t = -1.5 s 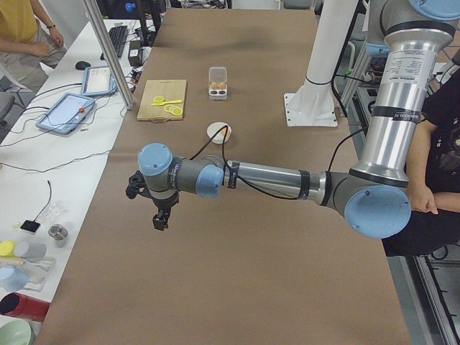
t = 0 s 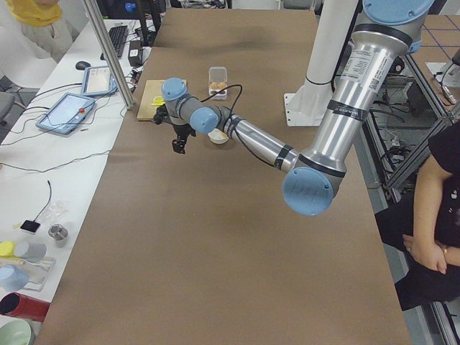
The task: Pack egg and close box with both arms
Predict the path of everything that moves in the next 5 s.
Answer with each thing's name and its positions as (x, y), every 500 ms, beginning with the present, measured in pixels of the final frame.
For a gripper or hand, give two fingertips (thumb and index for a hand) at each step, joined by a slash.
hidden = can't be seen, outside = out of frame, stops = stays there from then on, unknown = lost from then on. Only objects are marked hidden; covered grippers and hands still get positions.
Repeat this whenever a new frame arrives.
robot's left gripper: (184, 152)/(194, 137) (202, 139)/(210, 125) (213, 134)/(219, 121) (214, 135)/(219, 124) (217, 136)/(221, 126) (218, 137)/(222, 127) (221, 137)/(225, 127) (223, 137)/(227, 129) (223, 137)/(227, 129) (223, 137)/(226, 130) (217, 133)/(220, 126)

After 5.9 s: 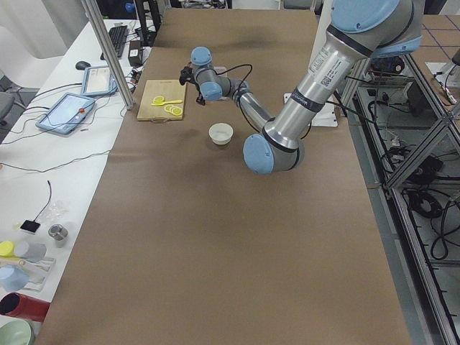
robot's left gripper: (203, 104)/(206, 97) (194, 90)/(196, 83) (205, 83)/(206, 76) (213, 83)/(215, 76) (215, 84)/(216, 77) (215, 87)/(218, 73) (214, 87)/(217, 74) (212, 94)/(215, 80) (198, 102)/(202, 87) (193, 117)/(200, 102) (185, 137)/(194, 122)
robot's right gripper: (216, 6)/outside (217, 6)/outside (217, 6)/outside (217, 6)/outside (217, 6)/outside (217, 6)/outside (216, 6)/outside (216, 6)/outside (216, 7)/(215, 1) (216, 8)/(216, 1) (218, 17)/(215, 10)

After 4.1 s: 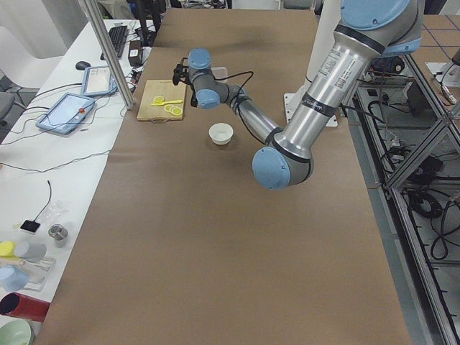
far-left human hand: outside outside (5, 73)/(8, 79) (10, 70)/(13, 77) stops
robot's left gripper: (196, 105)/(200, 90) (191, 124)/(198, 109) (184, 140)/(193, 125) (182, 159)/(192, 144) (183, 183)/(194, 167) (184, 191)/(196, 176) (185, 194)/(197, 178) (187, 197)/(198, 181) (187, 200)/(199, 184) (188, 201)/(199, 185) (185, 211)/(195, 195)
robot's right gripper: (216, 8)/(216, 1) (217, 10)/(215, 3) (218, 20)/(214, 13) (218, 32)/(212, 26) (218, 47)/(213, 43) (211, 62)/(206, 59) (215, 69)/(210, 67) (220, 73)/(214, 70) (220, 68)/(211, 64) (211, 46)/(204, 40) (212, 26)/(208, 19)

